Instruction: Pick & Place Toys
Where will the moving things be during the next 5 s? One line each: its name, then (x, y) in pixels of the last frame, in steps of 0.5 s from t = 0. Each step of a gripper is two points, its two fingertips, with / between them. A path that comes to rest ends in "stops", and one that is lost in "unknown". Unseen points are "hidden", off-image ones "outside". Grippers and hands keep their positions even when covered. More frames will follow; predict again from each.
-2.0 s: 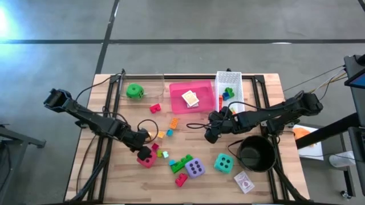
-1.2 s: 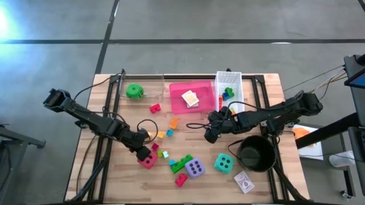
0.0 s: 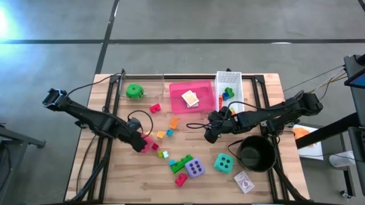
large pink die: (145, 145) (145, 143) (147, 143) (148, 144) (148, 144) (149, 145) (148, 139) (146, 132) (143, 124) (142, 117) (142, 113)
robot's left gripper: (138, 139)/(138, 139) (140, 139)/(142, 140) (140, 137)/(147, 144) (143, 139)/(151, 148) (144, 140)/(149, 147) (145, 141)/(149, 146) (145, 135)/(147, 137) (144, 128)/(145, 130) (141, 121)/(142, 121) (141, 113)/(141, 114) (141, 111)/(142, 112)

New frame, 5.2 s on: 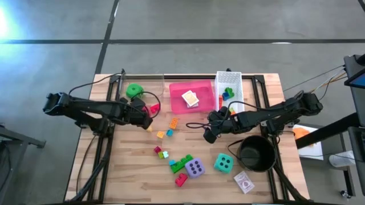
large pink die: (143, 113) (144, 103) (146, 94) (149, 87) (152, 86) (152, 89) (152, 90) (151, 91) stops
robot's left gripper: (141, 110)/(142, 110) (142, 101)/(142, 101) (144, 91)/(144, 91) (145, 83)/(145, 83) (151, 81)/(151, 82) (151, 85)/(151, 85) (151, 88)/(151, 88) (152, 90)/(152, 90) (153, 92)/(153, 92) (152, 92)/(155, 94) (150, 90)/(157, 93)

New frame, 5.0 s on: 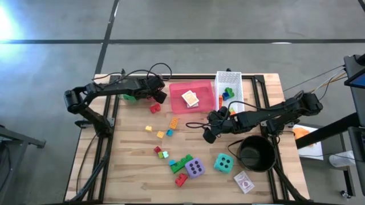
small yellow brick: (149, 129) (149, 129) (149, 129) hidden hidden hidden hidden hidden hidden hidden (164, 123)
robot's left gripper: (150, 90)/(157, 93) (149, 94)/(157, 98) (152, 118)/(156, 127) (146, 124)/(148, 133) (150, 125)/(150, 135) (150, 125)/(150, 135) (150, 127)/(149, 135) (150, 130)/(149, 133) (152, 131)/(151, 135) (158, 129)/(158, 133) (170, 122)/(170, 126)
robot's right gripper: (203, 127)/(209, 117) (203, 127)/(209, 117) (203, 127)/(209, 117) (203, 127)/(209, 117) (203, 127)/(209, 117) (203, 127)/(209, 117) (203, 127)/(209, 117) (203, 127)/(209, 117) (199, 126)/(206, 117) (188, 125)/(192, 113) (184, 125)/(187, 112)

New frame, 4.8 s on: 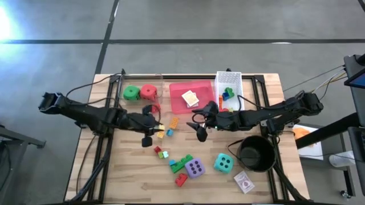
small yellow brick: (161, 128) (169, 115) (171, 113) hidden hidden hidden (173, 120) (186, 107) hidden hidden hidden
robot's left gripper: (163, 126)/(163, 129) (172, 114)/(173, 117) (174, 113)/(174, 116) (175, 118)/(174, 121) (175, 121)/(174, 124) (174, 123)/(174, 126) (173, 114)/(172, 125) (157, 105)/(163, 114) (155, 106)/(160, 115) stops
robot's right gripper: (186, 123)/(192, 112) (184, 131)/(185, 117) (174, 128)/(176, 116) (167, 129)/(168, 118) (167, 125)/(167, 120) (167, 125)/(167, 121) (169, 123)/(169, 118) (192, 104)/(193, 99) (223, 99)/(226, 95) (224, 102)/(227, 99) (228, 112)/(230, 108)

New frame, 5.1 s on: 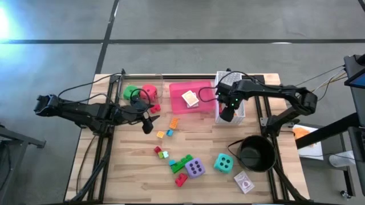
robot's left gripper: (154, 106)/(160, 116) (154, 106)/(160, 116) (154, 106)/(160, 116) (154, 106)/(160, 116) (154, 106)/(160, 116) (154, 106)/(160, 116) (158, 116)/(162, 126) (154, 123)/(160, 130) (155, 126)/(162, 133) (156, 128)/(163, 135) (156, 130)/(163, 137)
robot's right gripper: (228, 113)/(230, 110) (226, 115)/(228, 111) (226, 115)/(227, 111) (226, 116)/(228, 111) (224, 117)/(228, 108) (224, 114)/(228, 105) (227, 111)/(230, 105) (220, 119)/(222, 114) (215, 122)/(217, 117) stops

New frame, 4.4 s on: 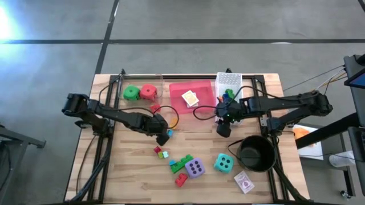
small yellow-orange brick: hidden hidden hidden hidden (174, 128) (175, 131) (177, 132) (180, 131) (180, 131) (181, 129) (182, 123)
robot's left gripper: (156, 128)/(163, 135) (156, 130)/(163, 137) (158, 132)/(161, 137) (168, 124)/(170, 128) (174, 121)/(176, 125) (178, 129)/(180, 133) (179, 131)/(180, 135) (182, 129)/(183, 134) (183, 131)/(183, 136) (185, 129)/(184, 133) (186, 122)/(186, 126)
robot's right gripper: (216, 123)/(218, 118) (216, 123)/(218, 118) (216, 123)/(217, 118) (209, 122)/(210, 116) (195, 111)/(196, 106) (189, 128)/(189, 122) (188, 133)/(188, 127) (187, 132)/(188, 125) (189, 143)/(188, 127) (187, 137)/(189, 120) (178, 134)/(182, 118)

